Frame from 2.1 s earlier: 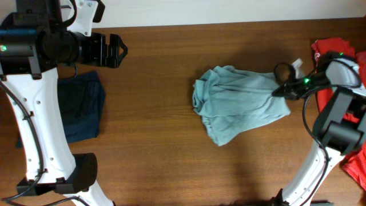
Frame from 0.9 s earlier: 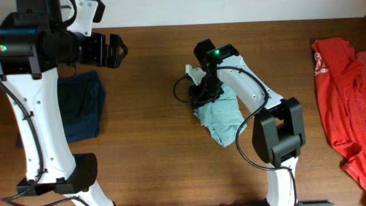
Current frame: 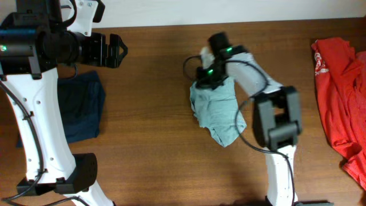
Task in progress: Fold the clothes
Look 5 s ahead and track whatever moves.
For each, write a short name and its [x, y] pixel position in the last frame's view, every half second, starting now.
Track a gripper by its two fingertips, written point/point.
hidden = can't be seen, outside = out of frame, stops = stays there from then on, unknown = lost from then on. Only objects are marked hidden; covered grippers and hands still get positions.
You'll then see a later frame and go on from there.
light blue garment: [217, 110] [217, 109] [218, 105] [226, 103] [236, 101] [236, 101] [236, 101] [227, 101] [210, 100] [192, 100] [122, 84]
robot's left gripper: [94, 47]/[127, 51] [93, 43]/[127, 48] [93, 44]/[127, 49] [94, 46]/[127, 50] [97, 45]/[129, 49] [152, 64]/[175, 64] [188, 92]/[208, 92] [217, 94]/[235, 94] [227, 103]/[228, 103] [179, 91]/[181, 91] [111, 78]/[113, 77]
robot's right gripper: [196, 86]/[196, 86] [203, 74]/[214, 74] [216, 111]/[223, 112] [246, 118]/[252, 117] [263, 96]/[270, 95] [239, 93]/[240, 93] [241, 108]/[241, 108] [241, 108]/[241, 109] [243, 112]/[243, 112] [262, 89]/[264, 90] [262, 89]/[264, 90]

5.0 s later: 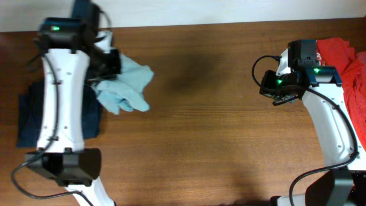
light blue garment: [122, 84] [97, 99] [72, 115] [65, 116] [65, 110] [61, 112] [60, 113] [59, 115] stops
robot's left gripper: [111, 78]/[113, 77] [48, 87]/[51, 85] [43, 120]/[46, 118] [61, 117]/[62, 115] [57, 107]/[59, 106] [52, 137]/[66, 121] [19, 126]/[25, 118] [59, 123]/[59, 123] [39, 117]/[49, 110] [30, 90]/[68, 83] [20, 123]/[69, 116]
robot's right gripper: [262, 89]/[264, 90] [262, 89]/[264, 89] [262, 90]/[264, 91] [262, 92]/[264, 92] [262, 95]/[264, 95] [262, 95]/[264, 95] [262, 93]/[264, 94] [262, 93]/[264, 94] [262, 93]/[264, 94] [267, 75]/[272, 75] [267, 74]/[299, 75]

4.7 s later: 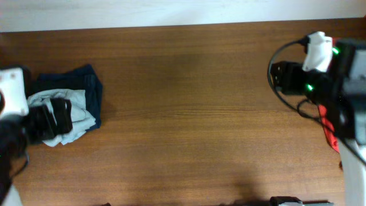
robot's left gripper: [25, 112]/[70, 105] [19, 126]/[69, 118] [19, 127]/[69, 119] [19, 127]/[69, 119] [19, 127]/[69, 119] [19, 127]/[69, 119] [19, 127]/[69, 119] [26, 131]/[75, 124] [33, 95]/[80, 95] [81, 123]/[116, 126] [93, 137]/[125, 141]
robot's right gripper: [270, 68]/[293, 69] [265, 76]/[296, 76] [256, 79]/[286, 75] [263, 116]/[299, 103] [251, 144]/[280, 134] [245, 141]/[272, 132] stops

